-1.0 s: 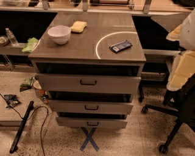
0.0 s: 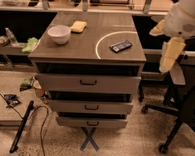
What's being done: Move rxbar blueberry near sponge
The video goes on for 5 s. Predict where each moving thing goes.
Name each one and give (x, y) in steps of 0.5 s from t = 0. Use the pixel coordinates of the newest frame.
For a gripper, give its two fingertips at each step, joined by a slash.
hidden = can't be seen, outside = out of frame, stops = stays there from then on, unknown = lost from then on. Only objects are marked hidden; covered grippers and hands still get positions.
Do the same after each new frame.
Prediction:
dark blue snack bar: (121, 47) (121, 47) (121, 47) (121, 47) (121, 47) (121, 47) (121, 47) (120, 47) (116, 45) (107, 32) (101, 21)
robot gripper with yellow fingers: (163, 71)/(151, 33) (147, 60)/(136, 26) (131, 48)/(121, 19) (126, 47)/(116, 19) (120, 49)/(112, 22) (119, 53)/(115, 31) (118, 51)/(116, 38) (116, 49)/(115, 41) (112, 47)/(111, 38) (103, 34)/(101, 26) (95, 22)/(96, 15)

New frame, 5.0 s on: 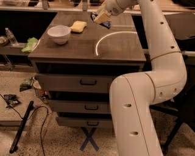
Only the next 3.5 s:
dark blue snack bar: (101, 21) (99, 23) (93, 25) (87, 27) (84, 26) (85, 24) (85, 28) (85, 32)
robot gripper with yellow fingers: (95, 22)/(96, 15) (93, 23)/(94, 16) (87, 26)/(89, 19) (81, 27)/(83, 21) (78, 26)/(80, 19) (79, 25)/(81, 18) (81, 28)/(83, 17) (82, 31)/(84, 17)

